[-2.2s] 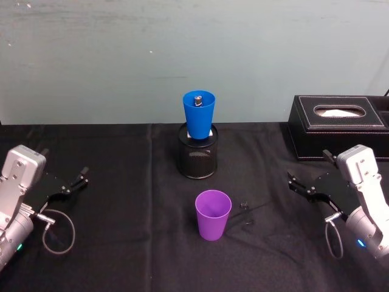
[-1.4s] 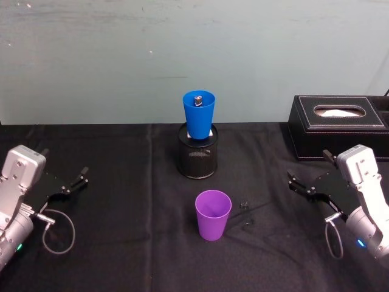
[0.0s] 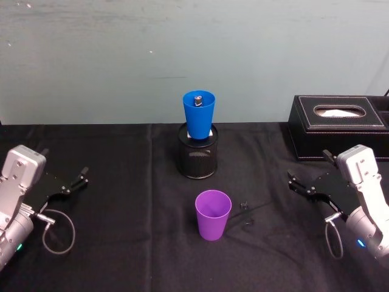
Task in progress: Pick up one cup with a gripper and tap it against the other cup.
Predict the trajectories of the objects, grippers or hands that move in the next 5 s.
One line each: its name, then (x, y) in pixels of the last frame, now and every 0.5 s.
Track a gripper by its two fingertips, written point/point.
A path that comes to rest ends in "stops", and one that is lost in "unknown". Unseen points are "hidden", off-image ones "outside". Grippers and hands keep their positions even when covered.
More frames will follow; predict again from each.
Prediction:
purple plastic cup: (213, 214) (213, 214) (213, 214) (213, 214) (213, 214) (213, 214) (213, 214) (213, 214) (213, 212) (214, 203) (216, 177)
robot's right gripper: (290, 173)/(324, 154) (294, 161)/(329, 143) (277, 197)/(306, 173) (249, 244)/(270, 213) (225, 237)/(247, 206) (208, 225)/(230, 196) (197, 217)/(219, 190) (196, 218)/(219, 191) (197, 215)/(218, 192) (198, 206)/(215, 185) (200, 178)/(217, 154)

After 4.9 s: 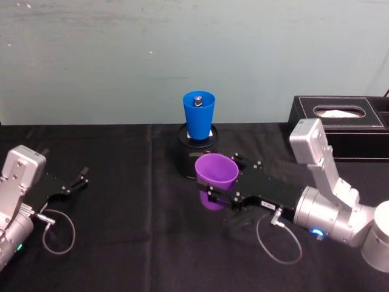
purple plastic cup: (216, 180) (216, 164) (216, 163) (216, 163) (216, 163) (216, 163) (216, 163) (216, 163) (216, 163) (210, 155) (206, 138)
robot's right gripper: (199, 183)/(216, 159) (199, 166)/(217, 143) (200, 165)/(217, 142) (200, 165)/(217, 142) (200, 165)/(217, 142) (200, 165)/(217, 142) (200, 165)/(217, 142) (200, 165)/(217, 142) (200, 165)/(217, 142) (192, 158)/(209, 137) (189, 135)/(208, 118)

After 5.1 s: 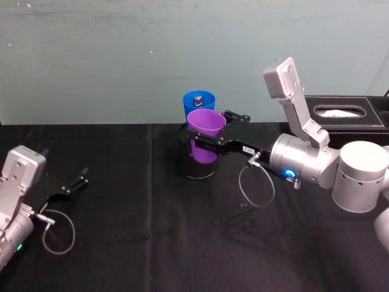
purple plastic cup: (205, 134) (203, 125) (201, 121) (200, 119) (201, 115) (201, 111) (201, 108) stops
robot's right gripper: (190, 132)/(209, 115) (187, 122)/(206, 107) (186, 118)/(205, 104) (185, 116)/(204, 102) (186, 111)/(206, 98) (187, 106)/(207, 93) stops

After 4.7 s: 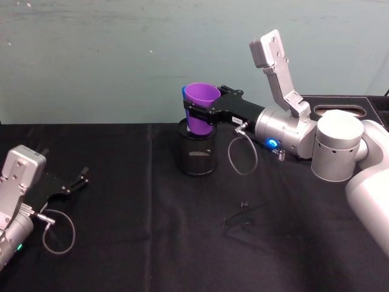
purple plastic cup: (201, 108) (201, 108) (201, 108) (201, 108) (201, 108) (201, 108) (201, 108) (201, 108) (201, 114) (205, 139) (211, 168)
robot's right gripper: (186, 104)/(206, 91) (186, 104)/(206, 91) (186, 104)/(206, 91) (186, 104)/(206, 91) (186, 104)/(206, 91) (186, 104)/(206, 91) (186, 104)/(206, 91) (186, 104)/(206, 91) (185, 109)/(205, 95) (189, 141)/(208, 124) (194, 187)/(212, 167)

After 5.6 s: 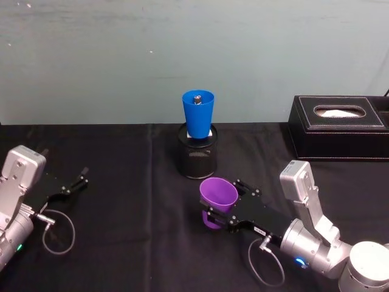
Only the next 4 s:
robot's right gripper: (202, 203)/(220, 183) (202, 206)/(220, 187) (201, 207)/(219, 187) (198, 211)/(223, 184) (205, 184)/(233, 159) (254, 156)/(290, 147) (261, 162)/(297, 155) stops

